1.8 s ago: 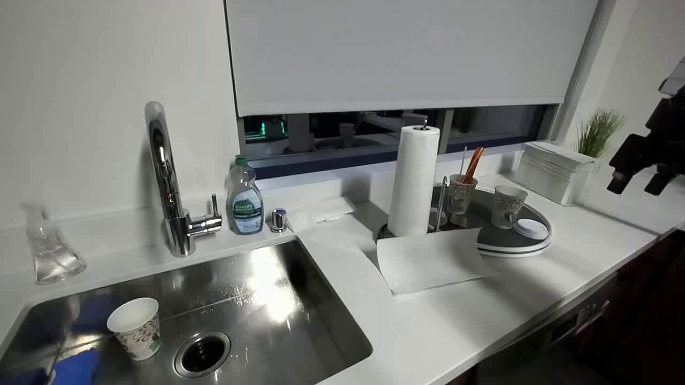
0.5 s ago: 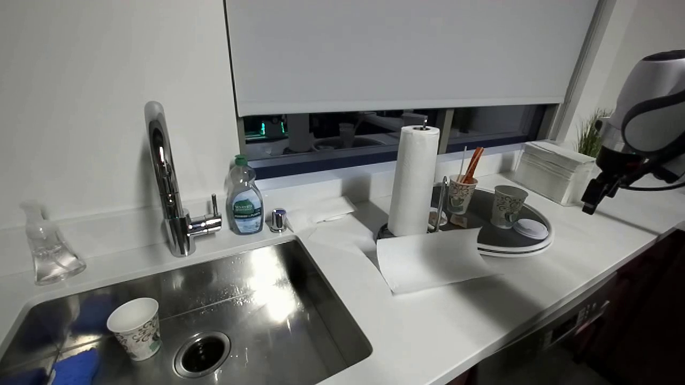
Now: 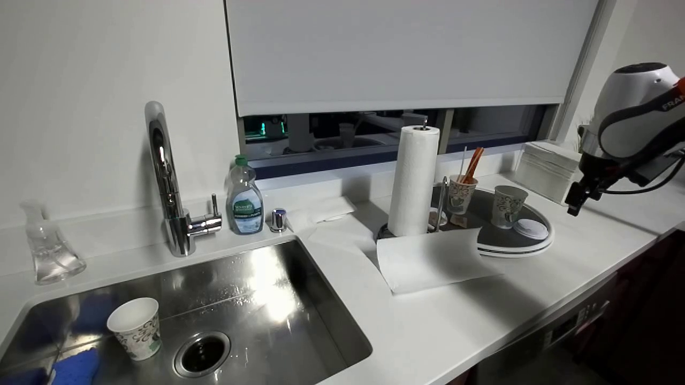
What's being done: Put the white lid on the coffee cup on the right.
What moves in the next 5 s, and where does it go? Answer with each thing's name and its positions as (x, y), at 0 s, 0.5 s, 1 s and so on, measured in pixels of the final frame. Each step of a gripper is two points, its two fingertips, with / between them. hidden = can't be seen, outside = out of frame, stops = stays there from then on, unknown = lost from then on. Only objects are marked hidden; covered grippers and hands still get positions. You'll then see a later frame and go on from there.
white plastic lid: (531, 229) (531, 229) (531, 229) (531, 229) (532, 230) (531, 229) (544, 222) (567, 196) (565, 182) (548, 178) (532, 173)
gripper: (592, 198)/(572, 213) (551, 198)/(531, 211) (543, 219)/(523, 230) (539, 221)/(521, 229) (529, 225)/(518, 231) (526, 228)/(524, 229) (533, 222)/(531, 223) (569, 202)/(567, 203) (548, 160)/(547, 162) (534, 164)/(533, 166) (528, 173)/(526, 175)

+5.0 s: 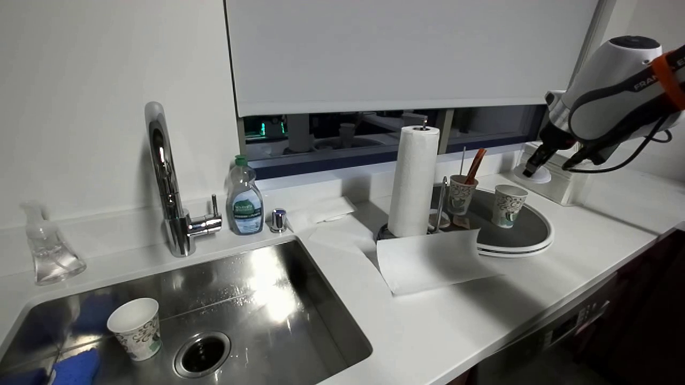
white plastic lid: (532, 173) (522, 181) (512, 187) stops
gripper: (528, 173)/(526, 175) (513, 182)/(511, 183) (510, 186)/(508, 187) (506, 185)/(505, 187) (507, 184)/(505, 185) (509, 186)/(508, 187) (514, 186)/(512, 187) (512, 187)/(510, 188) (509, 187)/(508, 189) stops

